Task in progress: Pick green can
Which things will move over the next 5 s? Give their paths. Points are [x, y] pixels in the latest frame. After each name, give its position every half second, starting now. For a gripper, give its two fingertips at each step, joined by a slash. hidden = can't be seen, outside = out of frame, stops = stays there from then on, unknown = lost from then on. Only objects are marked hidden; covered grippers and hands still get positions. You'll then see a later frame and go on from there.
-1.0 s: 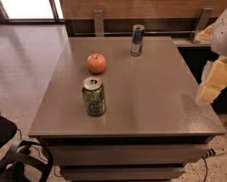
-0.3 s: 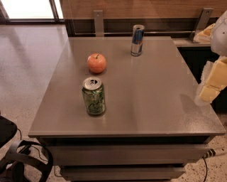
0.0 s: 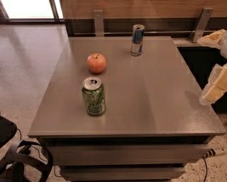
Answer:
white robot gripper with yellow fingers: [202, 102]/[199, 42] [196, 104]/[188, 43] [182, 103]/[166, 37] [146, 83]/[143, 21] [112, 68]/[124, 16] [107, 72]/[120, 19] [99, 86]/[114, 34] [97, 99]/[110, 48] [102, 108]/[112, 60] [98, 112]/[109, 64] [93, 112]/[103, 71]

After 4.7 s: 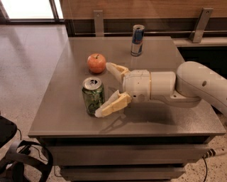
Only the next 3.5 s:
green soda can: [94, 96] [94, 97] [93, 97] [93, 98] [92, 97] [91, 96] [96, 85] [103, 65]
white robot gripper with yellow fingers: [97, 114]/[107, 65] [91, 111]/[100, 73] [85, 109]/[93, 81] [81, 107]/[88, 86] [81, 105]/[87, 86] [81, 103]/[86, 85] [85, 93]/[91, 74] [91, 76]/[96, 53]

